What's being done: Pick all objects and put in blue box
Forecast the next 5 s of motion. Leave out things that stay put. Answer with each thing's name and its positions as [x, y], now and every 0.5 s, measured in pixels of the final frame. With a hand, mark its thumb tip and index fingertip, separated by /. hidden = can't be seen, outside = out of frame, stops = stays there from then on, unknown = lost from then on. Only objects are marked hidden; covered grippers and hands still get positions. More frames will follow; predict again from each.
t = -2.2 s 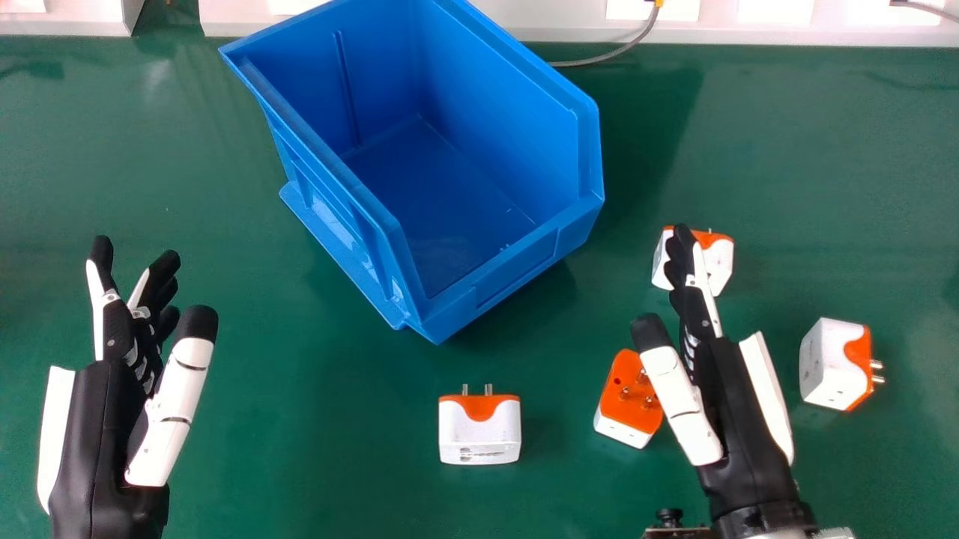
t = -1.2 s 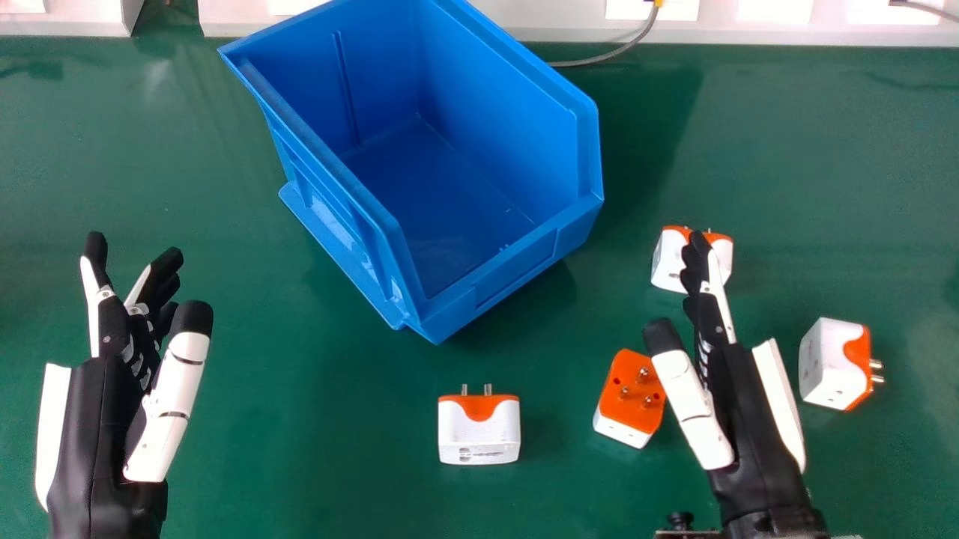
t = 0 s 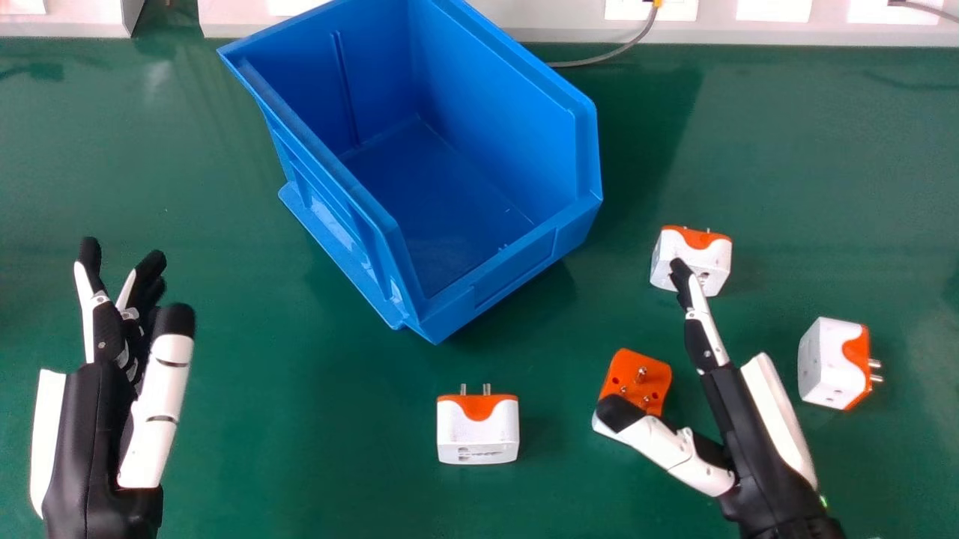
white and orange plug adapter: [634, 398] [634, 398] [634, 398] [634, 398] [634, 398] [634, 393] [635, 386] [637, 384] [638, 399] [623, 390] [577, 299]
left robot hand: [177, 310]/[90, 243] [163, 308]/[87, 242] [148, 307]/[84, 241] [151, 307]/[84, 240] [153, 306]/[83, 237] [152, 303]/[81, 234] [151, 300]/[80, 231] [149, 294]/[78, 225] stops
right robot hand: [604, 406]/[677, 264] [595, 412]/[665, 275] [586, 419]/[652, 286] [592, 451]/[644, 313] [597, 453]/[634, 319] [612, 446]/[633, 323] [629, 438]/[633, 329] [640, 435]/[638, 335] [640, 453]/[644, 350] [625, 448]/[628, 337] [580, 359]/[579, 243]

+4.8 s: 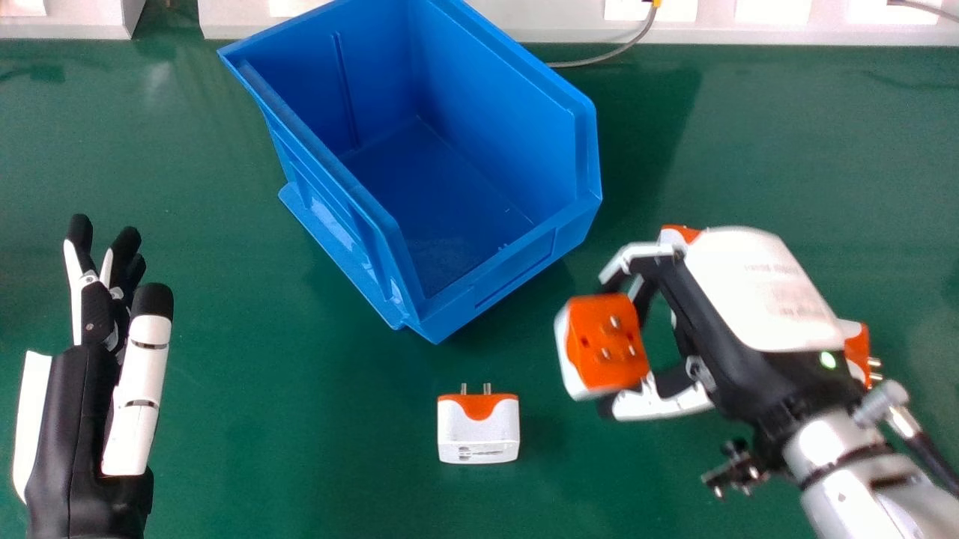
blue plastic bin: [423, 162] [423, 162] [418, 158] [402, 141] stops
white and orange plug adapter: [601, 346] [544, 239] [495, 177] [445, 137] [425, 134] [403, 129] [367, 129] [331, 129] stops
left robot hand: [154, 290]/[81, 220] [148, 287]/[75, 220] [149, 291]/[75, 223] [152, 295]/[74, 225] [156, 299]/[79, 229] [164, 296]/[83, 227] [167, 292]/[84, 223] [169, 289]/[85, 219] [179, 289]/[90, 220] [188, 289]/[94, 222] [198, 289]/[99, 223]
right robot hand: [604, 407]/[607, 289] [548, 298]/[542, 184] [504, 232]/[494, 126] [463, 189]/[445, 88] [450, 184]/[425, 79] [435, 179]/[405, 65] [409, 171]/[385, 33] [382, 162]/[364, 0] [418, 258]/[418, 82] [454, 354]/[471, 165] [490, 451]/[524, 247]

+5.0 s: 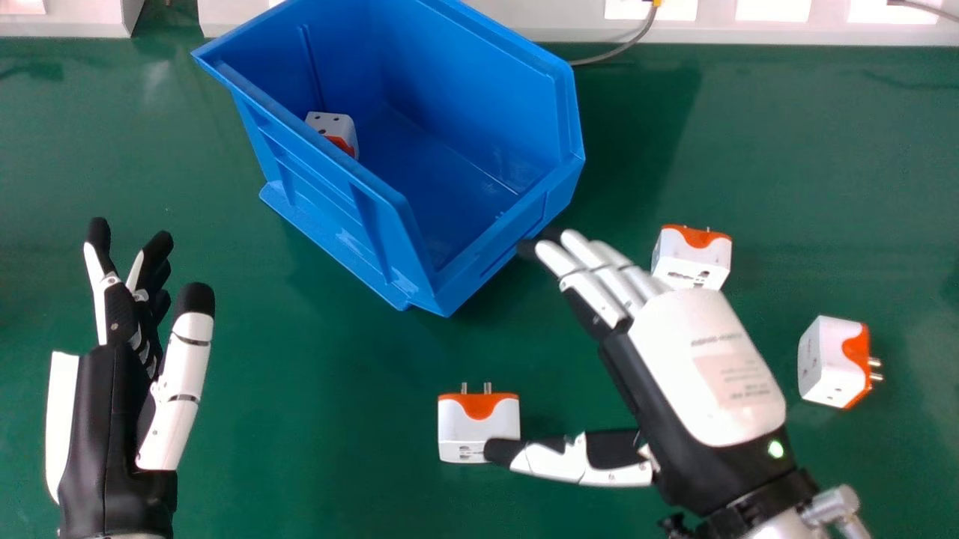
white and orange plug adapter: [479, 428] [479, 428] [479, 428] [479, 428] [484, 432] [490, 438] [509, 409] [572, 240] [570, 101] [483, 63] [432, 92]
left robot hand: [198, 289]/[99, 223] [190, 290]/[95, 223] [182, 290]/[90, 223] [176, 287]/[87, 219] [179, 286]/[90, 217] [186, 287]/[94, 219] [191, 289]/[98, 220] [190, 287]/[99, 220] [190, 289]/[100, 222] [191, 295]/[99, 227] [191, 299]/[97, 233]
right robot hand: [490, 451]/[524, 247] [484, 477]/[500, 295] [477, 503]/[475, 343] [474, 503]/[463, 361] [475, 496]/[469, 371] [476, 496]/[482, 388] [490, 463]/[504, 367] [551, 299]/[565, 196] [550, 165]/[568, 56] [467, 123]/[489, 20] [422, 146]/[439, 50]

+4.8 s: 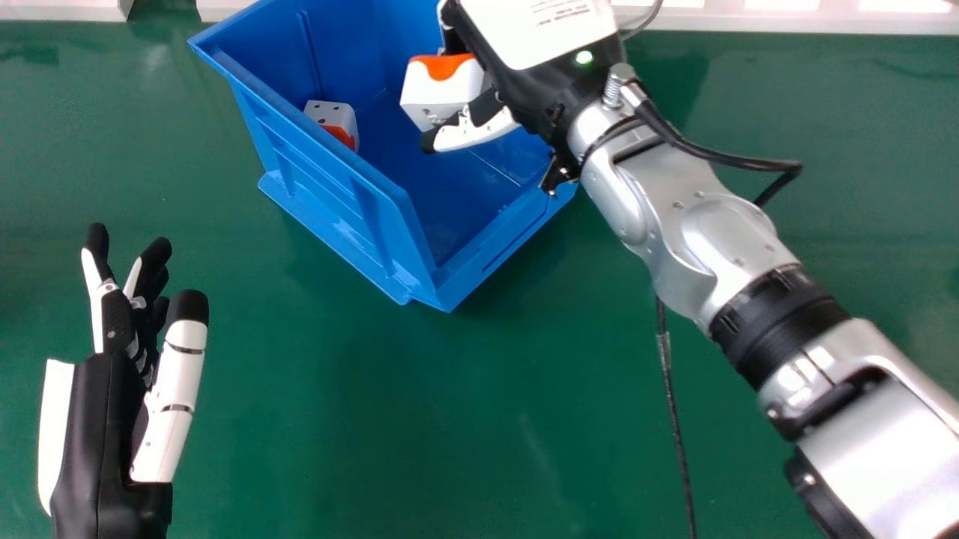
white and orange plug adapter: [442, 91] [417, 94] [400, 113] [398, 161] [389, 171] [378, 169] [366, 168] stops
right robot hand: [426, 142]/[448, 49] [416, 151]/[424, 51] [416, 173]/[403, 68] [418, 194]/[390, 81] [443, 199]/[424, 63] [475, 200]/[469, 38] [506, 202]/[514, 13] [570, 246]/[609, 63] [622, 279]/[664, 120] [661, 297]/[684, 169] [671, 297]/[676, 172]

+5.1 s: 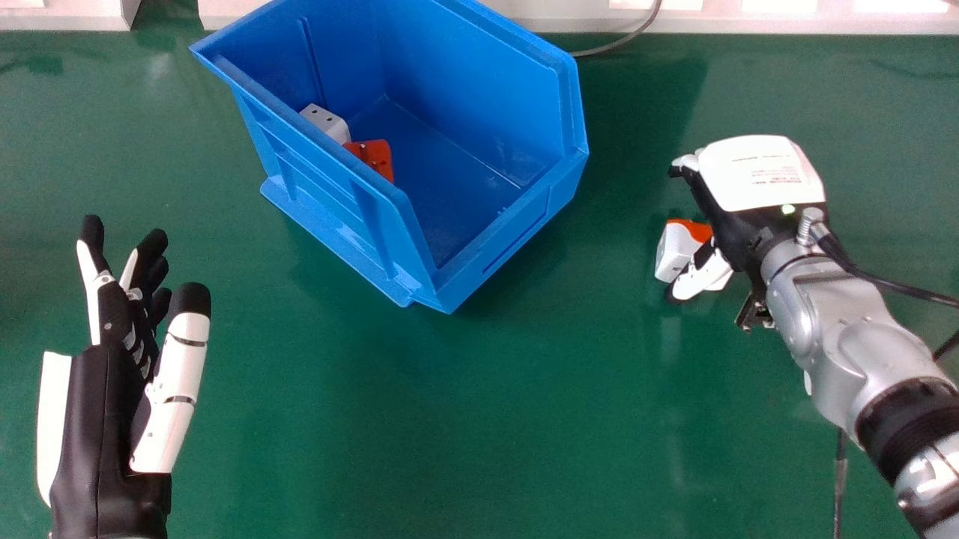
white and orange plug adapter: [692, 259] [692, 255] [691, 255] [676, 245] [648, 229] [597, 190] [532, 146] [480, 143] [427, 141] [410, 124] [393, 107]
left robot hand: [192, 289]/[91, 220] [190, 290]/[90, 220] [188, 285]/[91, 214] [187, 279]/[89, 207] [187, 275]/[88, 202] [194, 273]/[93, 198] [199, 273]/[96, 199] [196, 283]/[92, 210] [192, 293]/[88, 222] stops
right robot hand: [671, 296]/[673, 171] [668, 292]/[668, 183] [665, 289]/[672, 205] [647, 278]/[658, 203] [614, 266]/[626, 184] [554, 237]/[566, 142] [489, 197]/[498, 96] [448, 191]/[449, 98] [408, 186]/[400, 99] [405, 192]/[383, 74] [402, 199]/[366, 50]

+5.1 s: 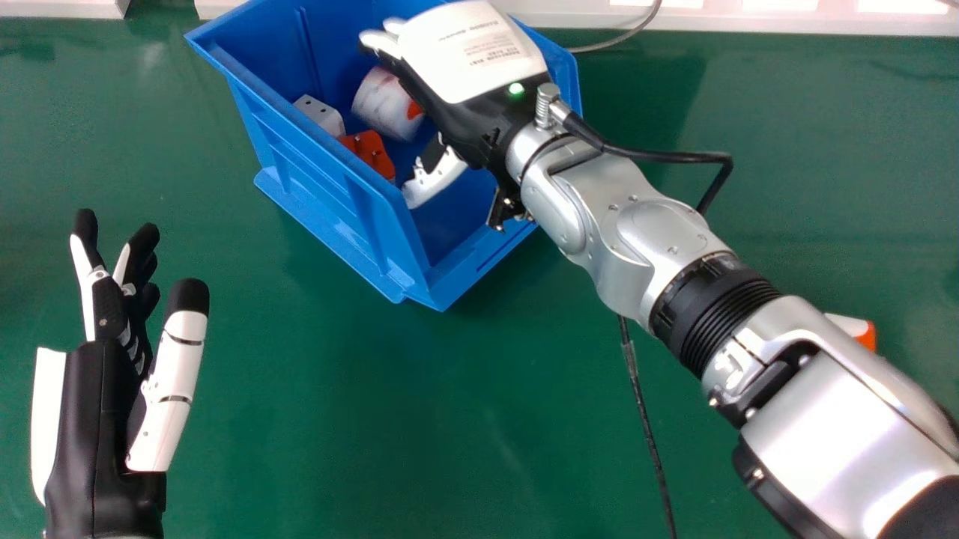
white and orange plug adapter: [390, 103] [381, 111] [373, 119] [373, 126] stops
white and orange plug adapter: [838, 364] [838, 364] [838, 364] [838, 364] [838, 364] [838, 364] [833, 361] [829, 353] [830, 349] [830, 346] [824, 338]
left robot hand: [190, 284]/[85, 214] [196, 279]/[92, 208] [198, 276]/[92, 205] [200, 275]/[103, 205] [198, 281]/[102, 213] [198, 284]/[102, 216] [190, 286]/[93, 216] [183, 285]/[88, 213] stops
right robot hand: [402, 201]/[363, 45] [407, 187]/[373, 11] [500, 236]/[515, 43] [649, 312]/[733, 125] [749, 382]/[859, 244] [770, 401]/[872, 286] [775, 404]/[875, 301] [771, 388]/[871, 298] [773, 382]/[854, 303] [773, 379]/[844, 304] [764, 371]/[842, 298]

